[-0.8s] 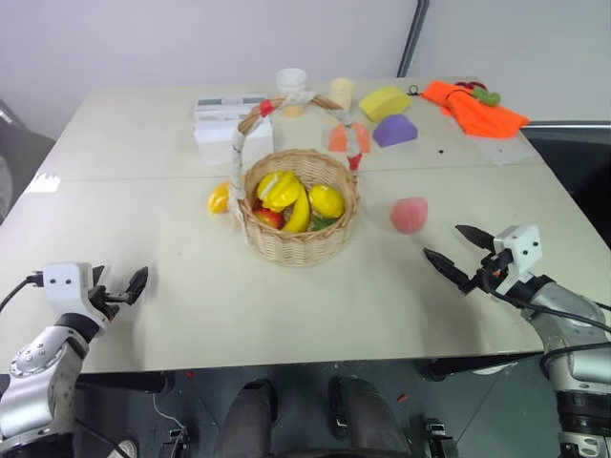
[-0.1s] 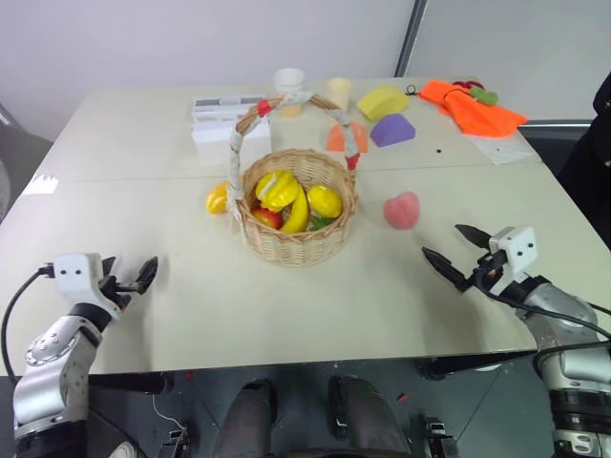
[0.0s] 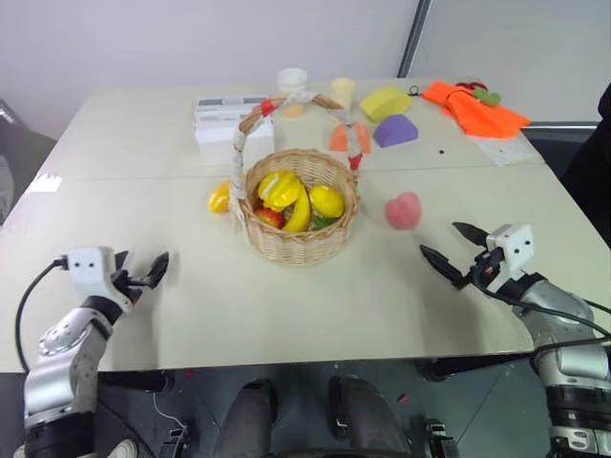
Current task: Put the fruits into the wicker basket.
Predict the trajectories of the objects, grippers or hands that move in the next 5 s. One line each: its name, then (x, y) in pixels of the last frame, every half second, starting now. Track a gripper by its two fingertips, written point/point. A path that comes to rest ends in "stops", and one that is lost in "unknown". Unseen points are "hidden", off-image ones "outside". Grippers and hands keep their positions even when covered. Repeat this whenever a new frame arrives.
yellow-orange mango: (225, 195) (228, 193) (230, 192) (208, 196) (230, 197) (303, 198) (307, 213) (311, 229) (308, 228) (307, 227) (308, 223)
pink peach: (404, 211) (404, 211) (404, 211) (404, 211) (404, 211) (404, 210) (407, 208) (411, 206) (334, 193) (285, 209) (280, 212)
left gripper: (128, 251)/(168, 252) (170, 219)/(202, 229) (212, 188)/(236, 207) (197, 193)/(217, 211) (213, 196)/(236, 216) (277, 189)/(303, 218) (266, 195)/(290, 230) (256, 200)/(277, 241) (223, 201)/(248, 238) (213, 204)/(240, 238) (219, 206)/(246, 238)
right gripper: (419, 244)/(452, 223) (405, 248)/(434, 217) (391, 252)/(417, 210) (387, 252)/(411, 207) (386, 244)/(411, 201) (387, 234)/(415, 199) (391, 223)/(418, 198) (394, 212)/(422, 198) (318, 207)/(346, 182) (319, 215)/(346, 180) (334, 180)/(352, 162)

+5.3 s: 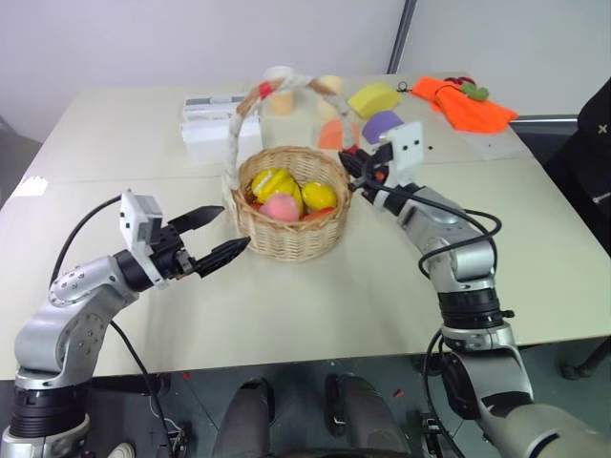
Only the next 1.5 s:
yellow-orange mango: (309, 220) (420, 176) (429, 186) (427, 188)
pink peach: (280, 210) (410, 160) (421, 170) (417, 172)
wicker basket: (290, 187) (446, 149) (453, 159) (451, 160)
left gripper: (224, 208)/(251, 239) (229, 201)/(255, 232) (194, 224)/(225, 244) (164, 239)/(199, 253)
right gripper: (339, 153)/(351, 149) (505, 145)/(513, 139) (471, 198)/(492, 185) (443, 229)/(474, 210)

